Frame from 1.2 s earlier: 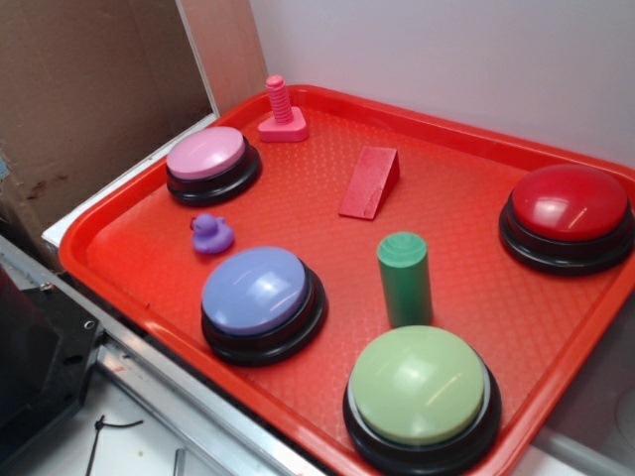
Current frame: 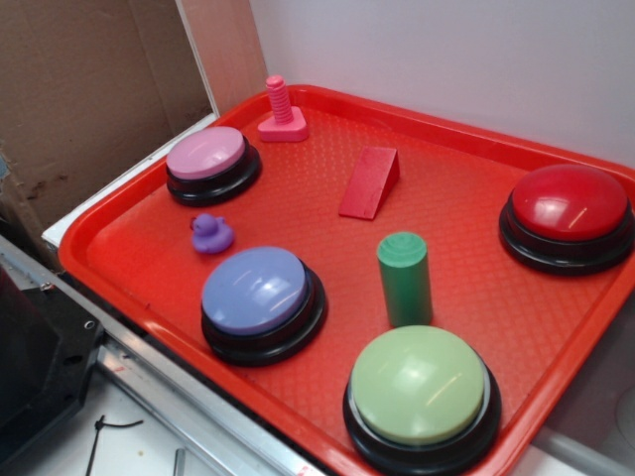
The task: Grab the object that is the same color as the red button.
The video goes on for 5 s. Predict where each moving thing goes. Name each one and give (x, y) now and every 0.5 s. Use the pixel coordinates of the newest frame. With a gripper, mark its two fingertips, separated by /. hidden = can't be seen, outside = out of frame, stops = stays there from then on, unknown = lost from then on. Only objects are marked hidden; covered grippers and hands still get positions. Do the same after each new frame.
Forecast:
red wedge block: (371, 181) (371, 181) (371, 181) (371, 181) (371, 181) (371, 181) (371, 181) (371, 181) (368, 181) (360, 180) (353, 114)
robot's right gripper: outside outside outside outside (335, 67)/(405, 81) (345, 125)/(406, 140) (373, 144)/(438, 160) (347, 136)/(410, 154) (357, 171)/(413, 191) (351, 181)/(394, 199) (349, 116)/(398, 128)

